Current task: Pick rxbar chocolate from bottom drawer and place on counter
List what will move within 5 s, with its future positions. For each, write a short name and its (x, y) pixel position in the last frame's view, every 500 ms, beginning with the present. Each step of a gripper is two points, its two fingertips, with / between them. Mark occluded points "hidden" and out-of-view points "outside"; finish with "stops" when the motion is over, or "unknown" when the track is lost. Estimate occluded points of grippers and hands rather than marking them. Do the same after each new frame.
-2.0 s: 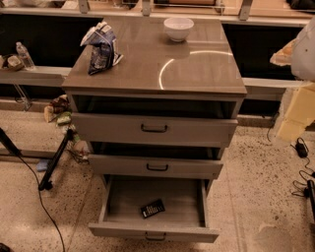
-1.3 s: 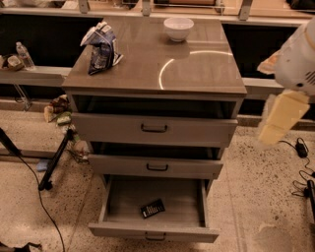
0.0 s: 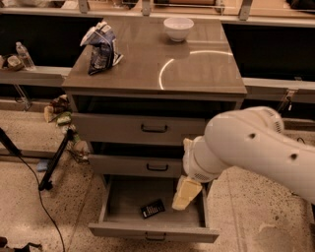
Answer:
robot gripper: (185, 141)/(177, 208) (184, 136)/(171, 201) (180, 141)/(167, 203) (172, 151)/(163, 206) (169, 159)/(165, 211) (168, 165)/(166, 214) (167, 164)/(164, 212) (169, 168)/(164, 215) (173, 180)/(168, 223) (174, 188)/(170, 228) (171, 188)/(167, 227)

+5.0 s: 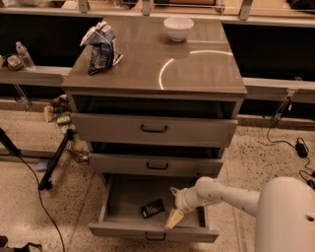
robot gripper: (171, 188)/(167, 227) (161, 191)/(158, 219) (155, 193)/(154, 214) (152, 194)/(151, 211) (152, 191)/(152, 216) (150, 195)/(150, 215) (148, 198)/(149, 216) (148, 198)/(149, 219) (149, 197)/(149, 222) (147, 202)/(148, 221) (146, 207)/(146, 220)

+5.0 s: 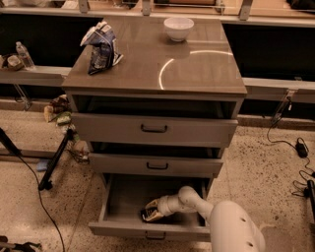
black rxbar chocolate bar: (152, 213) (161, 211) (169, 210) (178, 205) (188, 192) (198, 174) (205, 169) (222, 145) (237, 114) (240, 106) (234, 94)
robot gripper: (146, 207)/(146, 220) (155, 205)/(154, 217) (164, 203)/(162, 215) (173, 197)/(170, 210) (182, 185)/(178, 199) (191, 167)/(187, 181) (199, 160)/(194, 175) (214, 136)/(209, 154) (226, 104)/(223, 125) (229, 96)/(225, 116) (223, 83)/(220, 103)

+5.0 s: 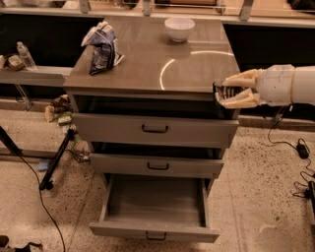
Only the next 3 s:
black rxbar chocolate bar: (234, 94) (222, 73) (207, 63) (191, 59) (188, 59) (187, 69) (187, 73)
robot gripper: (223, 83)/(220, 103) (212, 63)/(210, 82) (198, 53)/(196, 71) (182, 49)/(182, 66) (178, 45)/(177, 64) (198, 22)/(190, 73) (220, 1)/(204, 68)

